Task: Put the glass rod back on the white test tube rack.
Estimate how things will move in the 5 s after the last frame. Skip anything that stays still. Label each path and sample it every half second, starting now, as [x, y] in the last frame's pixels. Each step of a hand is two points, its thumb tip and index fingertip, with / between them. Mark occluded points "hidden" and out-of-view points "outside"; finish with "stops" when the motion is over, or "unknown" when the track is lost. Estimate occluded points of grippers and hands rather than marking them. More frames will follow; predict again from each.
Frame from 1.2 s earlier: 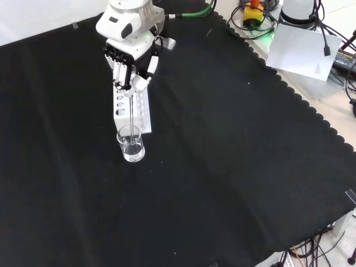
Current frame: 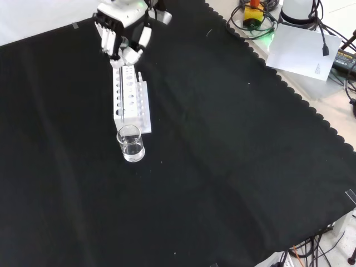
glass rod: [121, 89] [117, 68] [112, 47] [111, 35] [114, 36] [116, 37] [116, 41] [117, 45] [117, 48] [116, 40] [116, 40]
white robot hand: [125, 58]/[118, 65] [120, 38]/[113, 42] [116, 18]/[109, 19] [114, 6]/[107, 6] [117, 8]/[110, 9] [119, 11]/[111, 12] [118, 15]/[110, 16] [119, 21]/[111, 22] [119, 27]/[112, 29] [118, 20]/[111, 22] [119, 21]/[112, 22]

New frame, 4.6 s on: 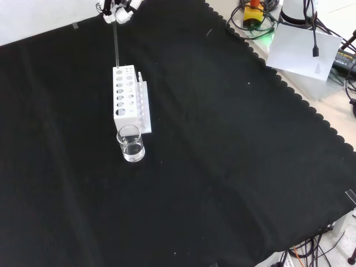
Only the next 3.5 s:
glass rod: [116, 38] [117, 41] [117, 44] [118, 48] [118, 51] [119, 58] [119, 65] [120, 67]
white robot hand: [118, 19]/[111, 20] [119, 21]/[112, 23] [120, 24]/[112, 26] [120, 29]/[113, 31] [121, 34]/[113, 36] [121, 42]/[114, 45] [122, 51]/[115, 54] [122, 54]/[116, 57]

